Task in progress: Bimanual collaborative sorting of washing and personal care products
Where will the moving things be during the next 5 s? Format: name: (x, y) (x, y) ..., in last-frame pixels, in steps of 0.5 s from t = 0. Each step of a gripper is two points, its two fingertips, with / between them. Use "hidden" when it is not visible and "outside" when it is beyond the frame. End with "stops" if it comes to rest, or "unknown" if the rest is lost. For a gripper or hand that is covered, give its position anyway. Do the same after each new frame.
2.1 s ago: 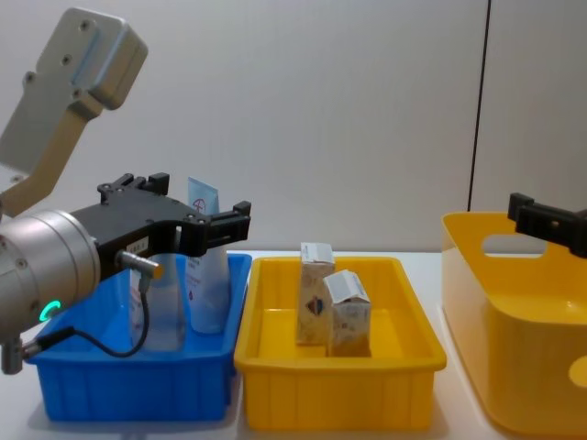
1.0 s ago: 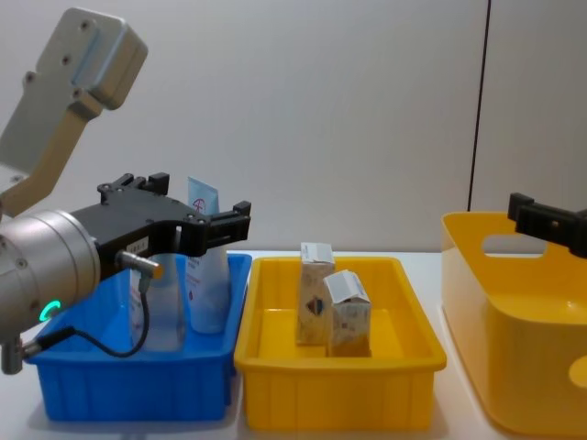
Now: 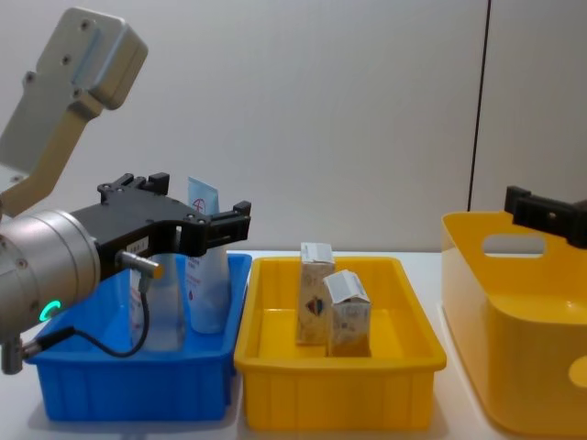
right gripper: (513, 200)/(585, 192) (488, 191)/(569, 186) (444, 208)/(505, 202) (403, 228)/(449, 221) (367, 254)/(408, 247) (343, 279)/(382, 268) (326, 299)/(371, 286) (318, 323)/(367, 302) (319, 331)/(367, 309) (330, 329)/(369, 310) (345, 324)/(369, 309)

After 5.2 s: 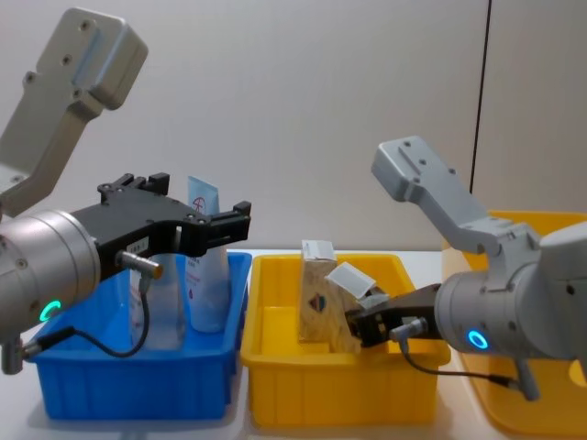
white soap box: (357, 316) (357, 315) (356, 308) (369, 235) (454, 192) (544, 215) hidden hidden (585, 364) stops
left gripper: (160, 184)/(242, 218) (160, 184)/(242, 218) (160, 184)/(242, 218) (160, 184)/(242, 218) (160, 184)/(242, 218) (160, 184)/(242, 218) (160, 184)/(242, 218) (160, 184)/(242, 218) (159, 183)/(241, 217) (155, 189)/(236, 221) (142, 194)/(226, 222)
right gripper: (350, 323)/(370, 309) (351, 322)/(370, 309) (350, 313)/(369, 301) (365, 235)/(387, 225) (450, 191)/(474, 182) (539, 211)/(556, 203) outside outside outside outside outside

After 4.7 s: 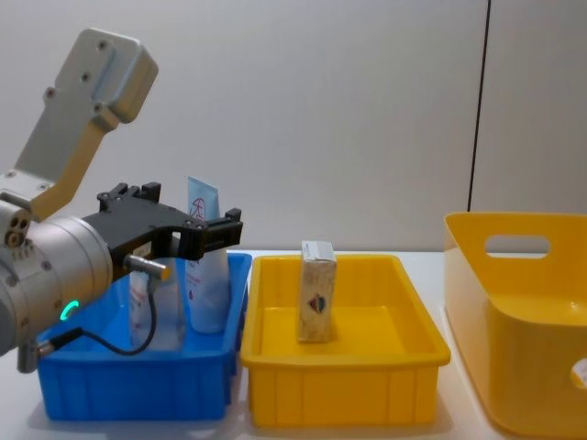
left gripper: (152, 193)/(234, 225) (136, 194)/(220, 219) (123, 198)/(209, 219) (125, 219)/(206, 241) (129, 240)/(207, 262) (135, 248)/(208, 269) (143, 250)/(202, 268) (150, 252)/(196, 267) (158, 254)/(190, 266) (166, 257)/(184, 265) (168, 258)/(182, 265)

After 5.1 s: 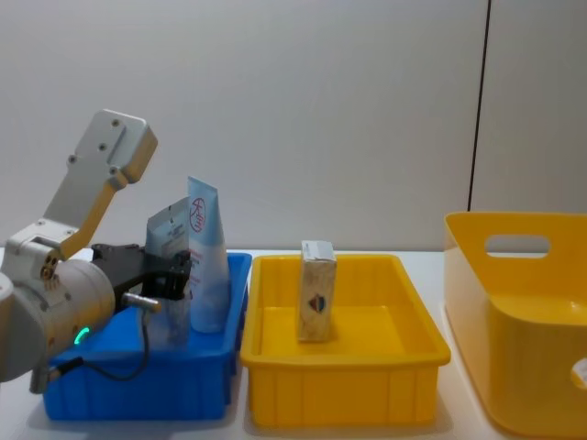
light blue cleanser tube: (167, 282) (167, 282) (170, 271) (183, 217) (210, 150) (254, 96) (298, 87) (312, 96) (315, 97) (319, 98) (322, 99)
left gripper: (168, 258)/(182, 265) (169, 257)/(183, 265) (172, 246)/(187, 253) (187, 189)/(202, 195) (213, 122)/(228, 127) (255, 66)/(270, 69) (301, 55)/(316, 58) (316, 64)/(332, 68) (320, 66)/(336, 70) (324, 68)/(339, 72) (327, 69)/(342, 73)
right gripper: outside outside outside outside outside (567, 221)/(585, 192) (501, 204)/(570, 170) (429, 192)/(493, 152) (386, 189)/(445, 145) (343, 186)/(398, 139) (308, 181)/(357, 134)

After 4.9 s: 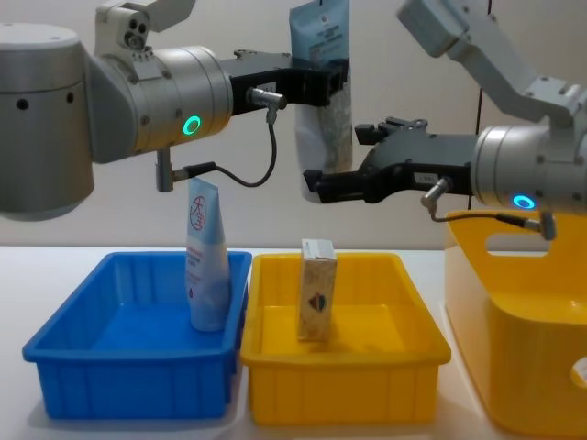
light blue cleanser tube: (322, 99) (323, 99) (324, 98) (325, 99) (322, 100) (363, 102) (434, 103) (496, 112) (521, 153) (546, 194) (562, 234)
left gripper: (327, 69)/(342, 73) (327, 68)/(343, 73) (328, 68)/(344, 72) (326, 67)/(346, 73) (309, 64)/(358, 75) (296, 62)/(366, 77) (294, 61)/(369, 77) stops
right gripper: (309, 183)/(360, 134) (305, 173)/(347, 135) (301, 163)/(335, 136) (301, 157)/(331, 137) (303, 155)/(332, 138) (348, 153)/(377, 138) (421, 152)/(451, 137) (486, 159)/(517, 144) (520, 199)/(546, 183) (555, 239)/(575, 221) (580, 274)/(585, 256)

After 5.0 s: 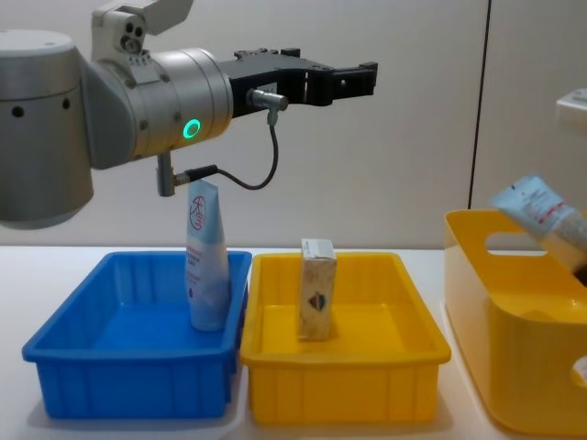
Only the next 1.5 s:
light blue cleanser tube: (562, 234) (567, 246) (563, 244) (561, 296)
right gripper: (580, 274)/(585, 256) (585, 284)/(585, 264) (585, 280)/(585, 261) (580, 289)/(585, 261)

